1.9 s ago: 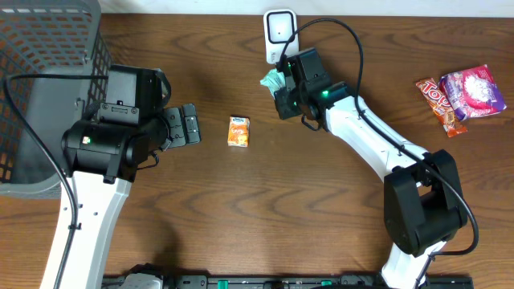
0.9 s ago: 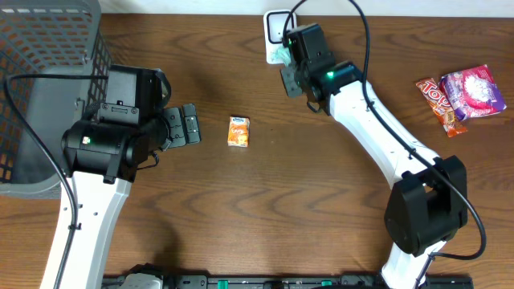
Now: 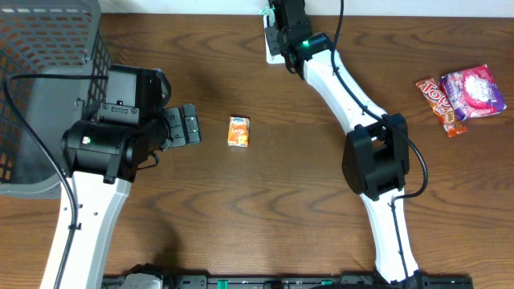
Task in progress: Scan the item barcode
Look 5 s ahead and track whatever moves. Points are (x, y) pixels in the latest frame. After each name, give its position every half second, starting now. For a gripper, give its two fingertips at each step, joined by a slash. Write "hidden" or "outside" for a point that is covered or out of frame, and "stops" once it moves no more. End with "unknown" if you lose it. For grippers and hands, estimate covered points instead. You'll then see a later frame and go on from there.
teal wrapped packet: (275, 12) (277, 11) (278, 12) (277, 13) (280, 10) (283, 7) (284, 8) (301, 6) (368, 20) (471, 88) (499, 110)
right gripper: (272, 23)/(279, 21) (274, 21)/(281, 19) (275, 22)/(281, 19) (275, 22)/(281, 20) (277, 21)/(284, 18) (280, 18)/(287, 16) (281, 18)/(288, 15) (299, 16)/(305, 14) (367, 27)/(373, 24) (464, 79)/(471, 77) (495, 103)/(502, 101)

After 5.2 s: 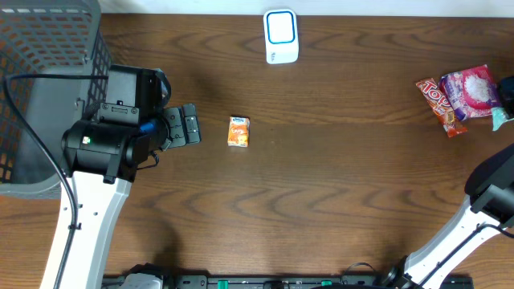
teal wrapped packet: (508, 118) (495, 125) (482, 133) stops
right gripper: (505, 112)/(512, 109) (491, 105)/(500, 117) (476, 98)/(488, 125) (489, 59)/(506, 93) (397, 58)/(425, 84) (312, 71)/(341, 85) (261, 97)/(283, 104) (245, 107)/(268, 114) (242, 114)/(264, 119) (240, 119)/(262, 123) (244, 122)/(264, 126)

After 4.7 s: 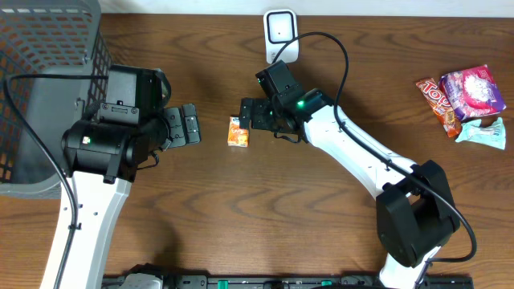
small orange tissue pack: (239, 132) (239, 132) (239, 132) (243, 133) (246, 132) (244, 136) (248, 142) (275, 145) (279, 145) stops
right gripper: (240, 119)/(262, 123) (247, 125)/(265, 128) (236, 127)/(244, 140) (244, 130)/(248, 142) (253, 132)/(251, 142) (253, 138)/(251, 145) (257, 144)/(257, 150) (282, 142)/(283, 151) (288, 139)/(297, 144) (293, 135)/(312, 137) (287, 130)/(312, 132)

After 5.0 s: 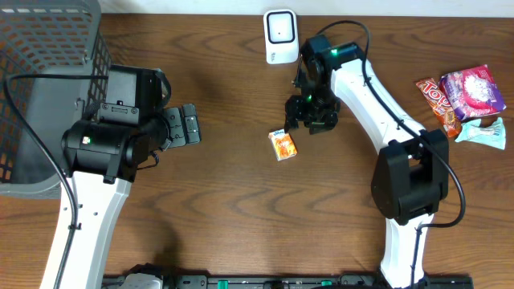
right gripper: (287, 130)/(312, 132) (285, 128)/(313, 130) (278, 131)/(307, 131) (270, 135)/(300, 131) (264, 141)/(295, 134) (265, 151)/(295, 142) (267, 153)/(292, 144) (265, 155)/(287, 147) (266, 154)/(284, 147) (270, 146)/(285, 141) (274, 138)/(287, 135)

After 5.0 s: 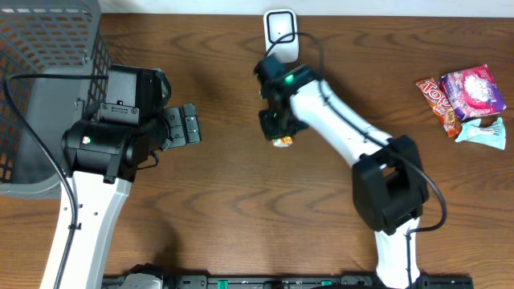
small orange tissue pack: (281, 135) (283, 141) (286, 147) (289, 148) (292, 149) (292, 149) (289, 150) (276, 147) (275, 151) (279, 163) (279, 166)
right gripper: (274, 138)/(287, 135) (282, 140)/(289, 141) (291, 142)/(291, 147) (295, 141)/(309, 148) (298, 140)/(326, 147) (293, 139)/(314, 145) (287, 145)/(296, 150) (278, 144)/(279, 149) (278, 149)/(277, 154) (283, 161)/(281, 165) (284, 164)/(282, 168)

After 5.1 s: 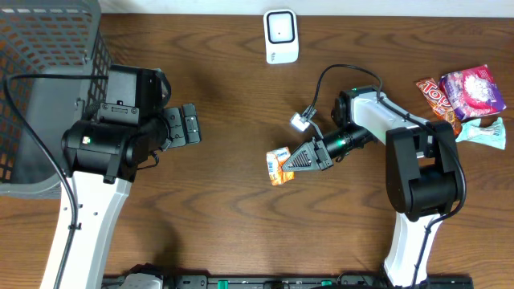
small orange tissue pack: (279, 166) (279, 166) (279, 161) hidden hidden hidden hidden hidden (403, 84) hidden hidden
right gripper: (284, 164)/(282, 169) (284, 164)/(282, 169) (284, 159)/(282, 164) (288, 113)/(291, 115) (292, 68)/(299, 67) (287, 48)/(296, 45) (278, 44)/(287, 41) (296, 37)/(305, 34) (356, 60)/(365, 58) (415, 89)/(424, 89) (449, 104)/(458, 106)

